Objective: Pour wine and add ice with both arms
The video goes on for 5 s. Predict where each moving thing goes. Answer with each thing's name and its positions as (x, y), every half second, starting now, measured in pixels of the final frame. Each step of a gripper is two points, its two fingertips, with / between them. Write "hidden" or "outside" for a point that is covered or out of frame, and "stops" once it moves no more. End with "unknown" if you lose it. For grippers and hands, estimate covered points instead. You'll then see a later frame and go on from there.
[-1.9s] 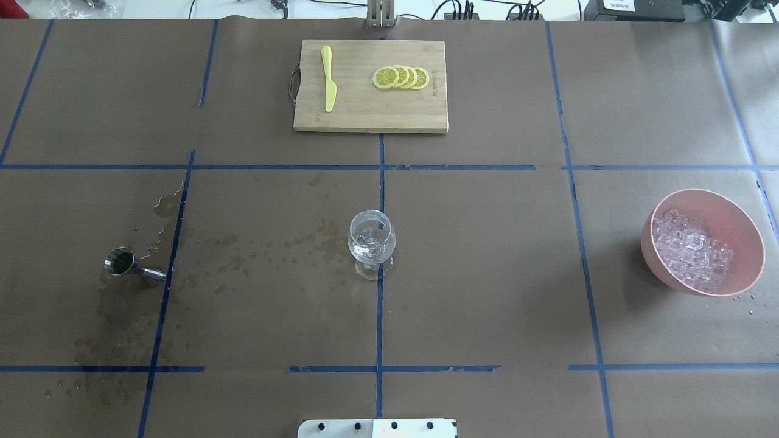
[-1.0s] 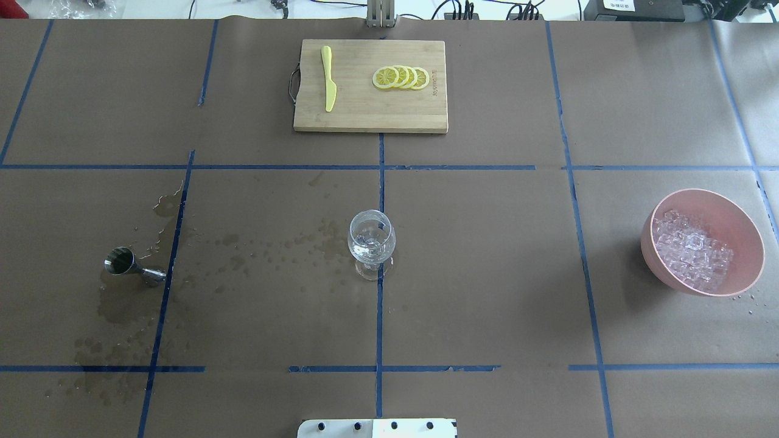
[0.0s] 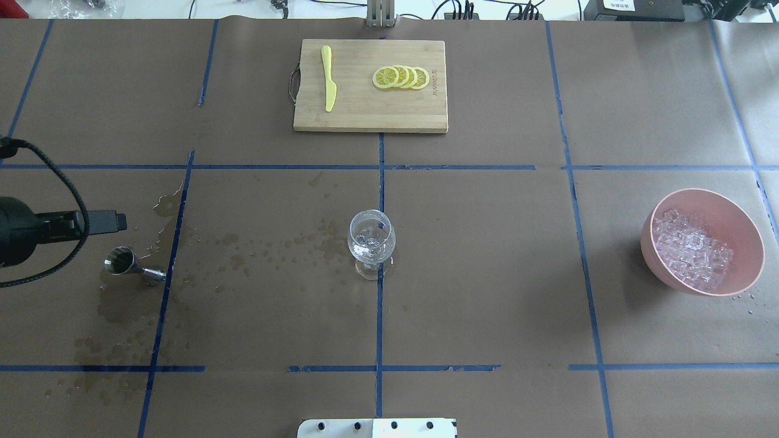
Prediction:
steel jigger: (134, 266) (134, 266) (134, 266) (134, 266) (134, 266) (134, 266) (134, 265) (133, 258) (132, 241) (133, 221) (142, 189)
robot's left gripper: (67, 225)/(124, 220) (57, 272)/(111, 263) (82, 294)/(135, 283) (93, 274)/(144, 267) (112, 271)/(159, 266) (122, 267)/(154, 264) (131, 266)/(157, 263) (139, 260)/(150, 258) (140, 249)/(151, 247) (138, 219)/(150, 218) (147, 188)/(159, 187)
robot's right gripper: outside outside outside outside outside outside outside outside outside outside (721, 165)/(771, 173)

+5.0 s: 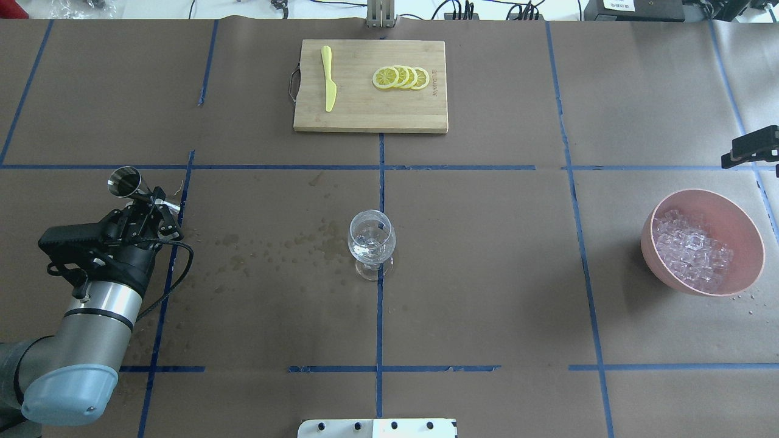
steel jigger: (141, 191) (150, 172) (175, 157) (214, 159) (257, 175) (301, 191) (325, 200) stops
robot's left gripper: (147, 191)/(159, 190) (148, 167)/(161, 167) (178, 157)/(191, 158) (225, 144)/(239, 147) (282, 172)/(296, 177) (306, 187)/(318, 193) (315, 188)/(326, 196) (316, 185)/(326, 193) (317, 184)/(325, 193) (315, 185)/(322, 193) (314, 182)/(319, 191)
robot's right gripper: (725, 163)/(775, 171) (704, 188)/(753, 198) (696, 209)/(744, 223) (690, 218)/(737, 234) (692, 223)/(738, 238) stops

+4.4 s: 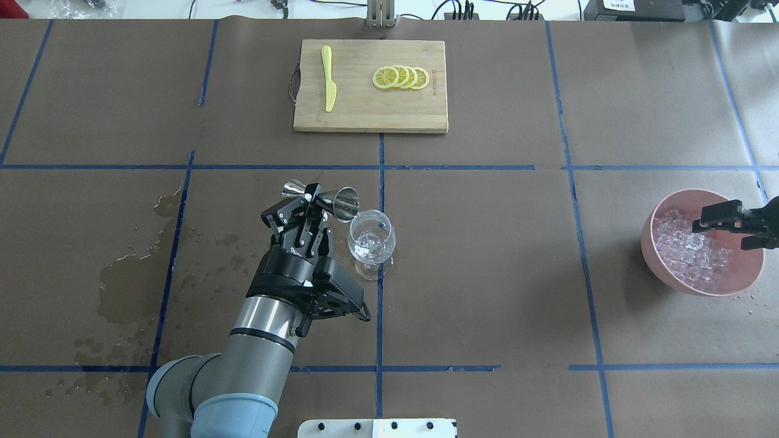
steel jigger: (324, 200) (325, 202) (326, 204) (327, 206) (328, 205) (329, 204) (331, 203) (334, 201) (329, 195) (305, 181) (256, 168)
robot's left gripper: (316, 184)/(322, 193) (314, 183)/(320, 191) (312, 181)/(316, 189) (322, 187)/(325, 196) (327, 189)/(328, 197) (325, 186)/(327, 194) (318, 182)/(323, 191) (321, 183)/(330, 191) (324, 184)/(336, 191) (301, 172)/(313, 178) (254, 164)/(267, 169)

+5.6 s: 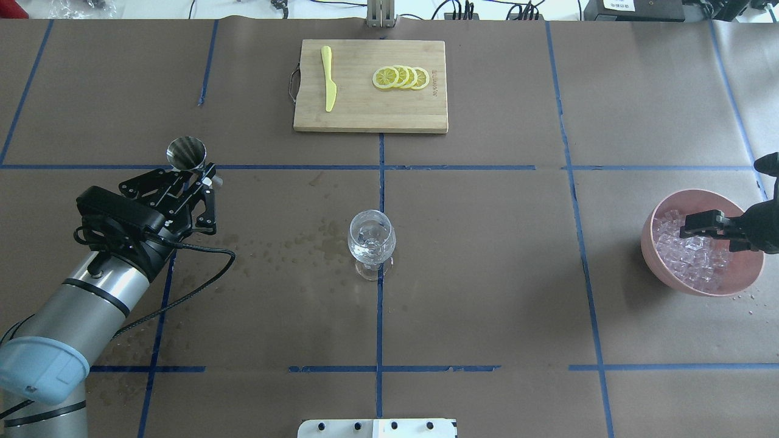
steel jigger: (192, 161) (182, 163) (177, 164) (177, 167) (175, 171) (154, 184) (135, 205) (123, 227) (123, 235) (127, 237) (133, 239)
clear ice cube: (682, 243) (682, 243) (682, 243) (685, 241) (689, 237) (694, 222) (696, 208) (697, 193) (694, 176) (683, 158) (670, 140)
robot's left gripper: (200, 159)/(212, 165) (186, 162)/(199, 167) (183, 163)/(196, 168) (183, 165)/(196, 170) (185, 170)/(197, 174) (175, 181)/(186, 185) (138, 201)/(149, 203) (130, 226)/(141, 227) (129, 233)/(139, 234) (133, 233)/(144, 234) (132, 233)/(150, 235)
robot's right gripper: (682, 233)/(729, 245) (675, 236)/(718, 247) (678, 242)/(712, 250) (686, 245)/(697, 248) (688, 240)/(699, 243) (696, 226)/(707, 229) (692, 213)/(703, 216) (694, 199)/(704, 202) (689, 183)/(700, 187) (675, 165)/(685, 168) (661, 149)/(672, 152)

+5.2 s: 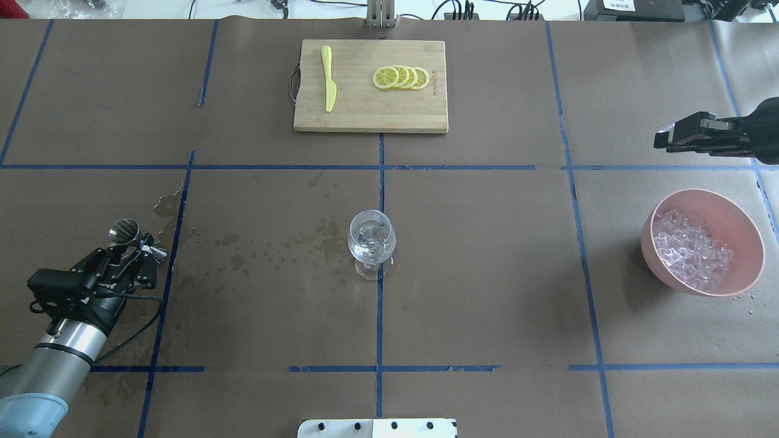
clear ice cube: (663, 133) (648, 121) (615, 109) (568, 116) (521, 124) (469, 144) (425, 172) (394, 197) (363, 222) (366, 229) (369, 237)
robot's left gripper: (132, 233)/(151, 235) (116, 236)/(163, 241) (124, 247)/(169, 253) (109, 266)/(153, 277) (111, 292)/(155, 304) (85, 305)/(133, 317) (63, 287)/(113, 301) (43, 262)/(93, 277) (39, 251)/(91, 264) (8, 224)/(63, 241) outside/(22, 193)
robot's right gripper: (655, 142)/(665, 145) (641, 130)/(651, 134) (607, 119)/(617, 123) (585, 120)/(595, 124) (526, 131)/(536, 136) (463, 150)/(473, 155) (401, 186)/(413, 190) (367, 214)/(379, 217) (361, 229)/(374, 232) (355, 226)/(381, 232) (343, 222)/(394, 232)

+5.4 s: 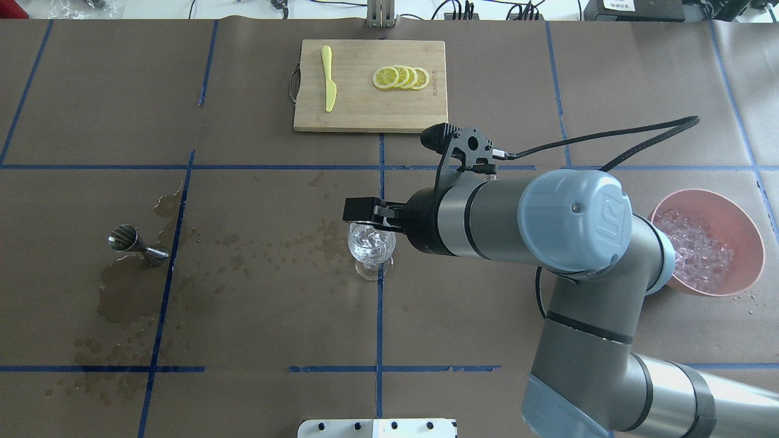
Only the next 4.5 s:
robot's right gripper: (350, 215)/(403, 226) (422, 136)/(475, 148) (539, 88)/(592, 85) (680, 78)/(727, 68) outside outside outside outside stops

